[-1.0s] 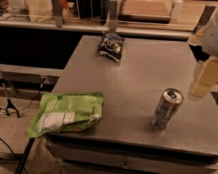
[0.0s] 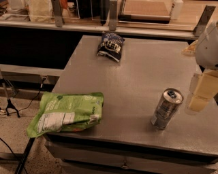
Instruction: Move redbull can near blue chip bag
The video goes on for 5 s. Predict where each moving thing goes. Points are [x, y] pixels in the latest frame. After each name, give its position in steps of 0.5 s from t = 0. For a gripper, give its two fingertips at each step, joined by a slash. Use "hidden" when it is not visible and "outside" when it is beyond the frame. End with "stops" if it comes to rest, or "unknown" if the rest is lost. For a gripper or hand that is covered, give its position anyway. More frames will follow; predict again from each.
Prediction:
silver redbull can: [167, 109] [167, 109] [167, 109] [166, 108] [165, 105] [164, 103] [164, 104] [161, 88] [159, 72] [151, 55] [142, 49]
robot gripper with yellow fingers: [191, 112]/[182, 53] [185, 118]/[174, 59] [179, 121]/[168, 65] [173, 114]/[166, 72] [169, 105]/[164, 80] [169, 103]/[164, 83] [169, 104]/[165, 83] [166, 88]/[162, 68] [162, 71]/[160, 53] [153, 53]/[150, 37] [144, 48]/[142, 33]

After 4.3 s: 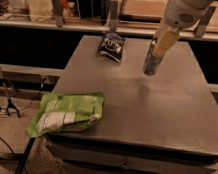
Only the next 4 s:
silver redbull can: [153, 56] [145, 51] [137, 45] [130, 43] [129, 44] stops
robot gripper with yellow fingers: [156, 55]/[153, 39] [147, 50]/[145, 34] [138, 44]/[136, 30] [130, 40]/[130, 28] [128, 41]/[128, 29] [127, 42]/[127, 29] [126, 45]/[127, 26] [129, 49]/[130, 22] [137, 50]/[141, 19]

